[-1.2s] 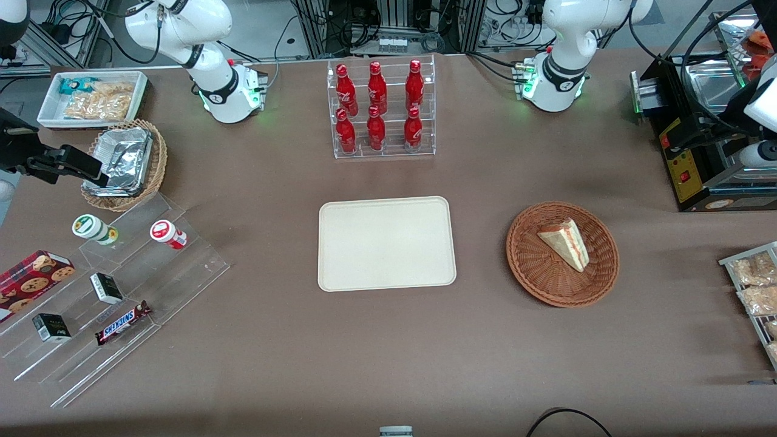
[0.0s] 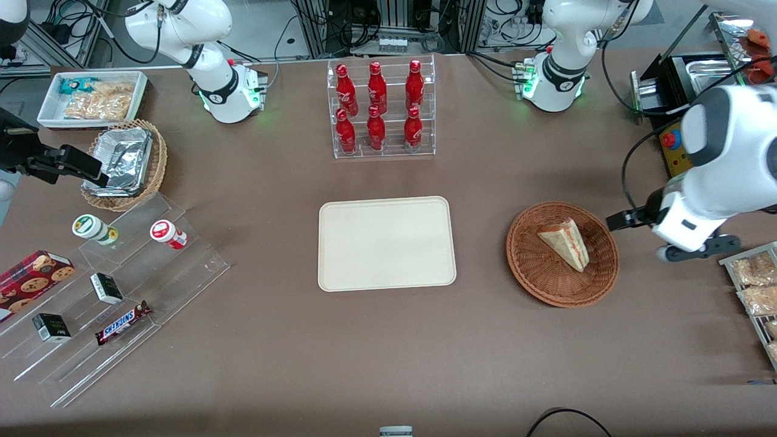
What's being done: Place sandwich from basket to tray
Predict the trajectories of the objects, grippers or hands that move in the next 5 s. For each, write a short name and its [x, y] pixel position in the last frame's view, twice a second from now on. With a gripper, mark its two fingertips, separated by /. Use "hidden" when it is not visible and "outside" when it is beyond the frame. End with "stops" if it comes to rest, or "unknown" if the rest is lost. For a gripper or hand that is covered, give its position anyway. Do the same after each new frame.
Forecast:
triangular sandwich: [566, 243] [566, 243] [566, 243] [566, 243] [567, 246] [570, 252] [497, 248] [425, 244] [406, 242] [394, 240] [385, 238]
gripper: [614, 225]/[653, 217] [574, 249]/[601, 230] [561, 241]/[584, 219] [556, 245]/[577, 226] [563, 242]/[570, 235] [571, 242]/[576, 238] [477, 233]/[482, 231] [417, 225]/[422, 224] [394, 227]/[399, 227] [384, 225]/[390, 225] [375, 231]/[404, 228]

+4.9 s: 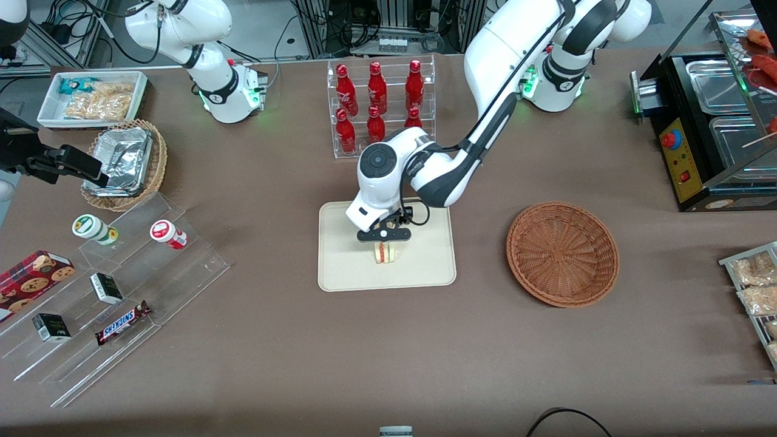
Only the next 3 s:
gripper: [376, 229]/[398, 227] [414, 245]/[450, 232] [516, 231]/[555, 212] [589, 175]/[633, 164] [630, 140]/[678, 136] [642, 153]/[692, 149] [650, 164]/[699, 160]

